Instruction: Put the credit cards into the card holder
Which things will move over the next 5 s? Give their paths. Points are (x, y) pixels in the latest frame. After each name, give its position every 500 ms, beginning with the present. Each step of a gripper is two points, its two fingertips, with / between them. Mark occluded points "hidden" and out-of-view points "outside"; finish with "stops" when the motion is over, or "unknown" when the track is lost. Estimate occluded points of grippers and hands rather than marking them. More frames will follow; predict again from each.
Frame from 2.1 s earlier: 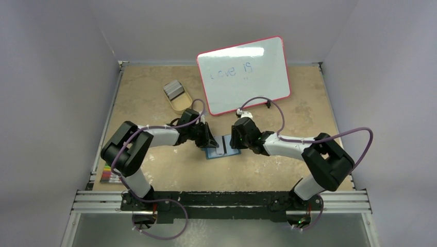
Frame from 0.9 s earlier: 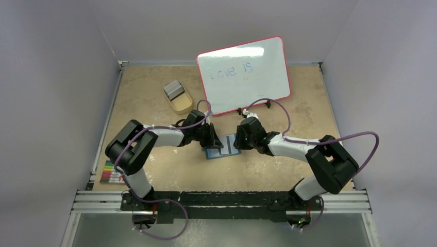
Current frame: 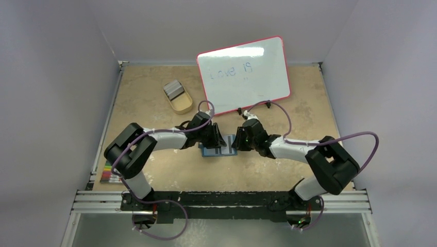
robot's left gripper: (222, 146)/(226, 145) (218, 145)/(223, 144) (223, 148)/(228, 147) (221, 146)/(227, 145) (209, 129)/(218, 130) (180, 97)/(191, 101) (168, 82)/(178, 87) (169, 84)/(179, 91) (167, 85)/(175, 91) stops
robot's right gripper: (232, 146)/(235, 146) (231, 145)/(235, 145) (230, 145)/(233, 145) (232, 144)/(237, 144) (234, 139)/(239, 139) (233, 135)/(238, 135) (235, 132)/(240, 132) stops

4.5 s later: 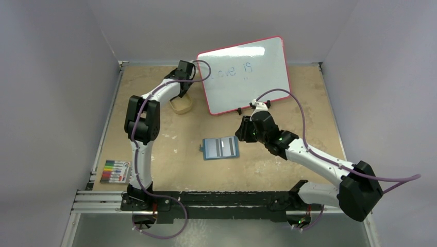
grey credit card with black stripe: hidden hidden hidden hidden hidden (182, 95) (207, 108) (210, 114) (211, 120) (213, 126) (218, 135)
robot's left gripper: (167, 86)/(176, 92) (169, 87)/(175, 92) (170, 87)/(173, 90) (174, 93)/(174, 93) (173, 93)/(174, 93) (180, 94)/(181, 94) (204, 108)/(204, 108) (206, 116)/(206, 116) (206, 120)/(206, 120) (200, 130)/(204, 128) (193, 143)/(201, 140)
robot's right gripper: (236, 133)/(242, 133) (236, 133)/(242, 133) (236, 134)/(241, 134) (236, 134)/(241, 134) (236, 132)/(241, 131) (229, 128)/(234, 128) (223, 118)/(227, 118) (217, 115)/(219, 115) (216, 115)/(216, 115) (218, 123)/(218, 123) (225, 138)/(225, 138)

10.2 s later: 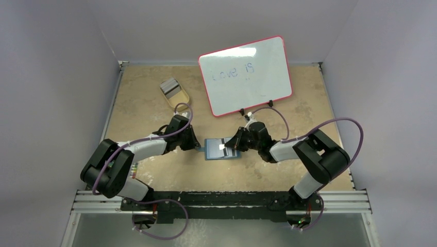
robot's left gripper: (199, 146)/(200, 146) (200, 147)/(201, 146) (200, 148)/(201, 147) (200, 148)/(201, 148) (201, 148)/(201, 147) (200, 147)/(201, 147) (198, 146)/(204, 143) (202, 149)/(209, 146) (209, 146)/(212, 144) (212, 144)/(215, 142) (215, 145)/(217, 144)

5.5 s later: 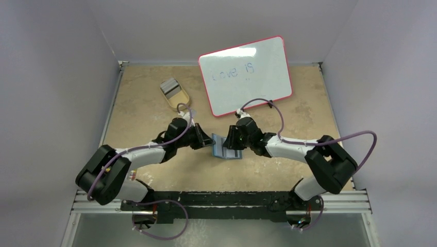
blue card holder: (226, 147) (223, 148) (223, 150) (221, 149) (220, 149) (220, 149) (219, 149) (219, 149) (219, 149) stops
robot's left gripper: (214, 142)/(215, 142) (209, 146)/(210, 145) (209, 146)/(210, 145) (208, 145)/(209, 144) (207, 145)/(208, 145) (206, 145)/(207, 145) (206, 144)/(207, 144) (206, 145)/(207, 144) (205, 145)/(206, 144) (202, 145)/(204, 145) (197, 141)/(201, 140)
robot's right gripper: (224, 144)/(228, 144) (215, 145)/(224, 144) (210, 147)/(219, 146) (212, 148)/(219, 147) (215, 148)/(221, 147) (210, 150)/(218, 148) (207, 149)/(215, 148) (211, 148)/(218, 147) (217, 146)/(223, 145) (230, 149)/(236, 148) (215, 146)/(221, 145)

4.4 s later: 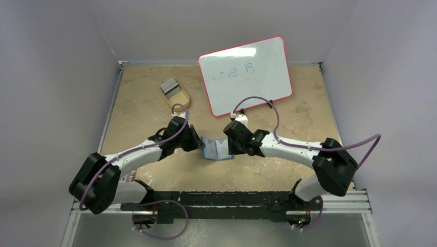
robot's left gripper: (203, 145)/(204, 144) (198, 141)/(202, 140) (195, 139)/(201, 137) (194, 149)/(202, 147) (199, 149)/(204, 146) (206, 143)/(208, 142) stops
robot's right gripper: (230, 149)/(236, 149) (216, 145)/(221, 145) (212, 147)/(216, 146) (219, 146)/(220, 146) (219, 145)/(220, 145) (220, 146)/(221, 146) (220, 146)/(221, 146) (220, 145)/(225, 144) (211, 147)/(220, 146) stops

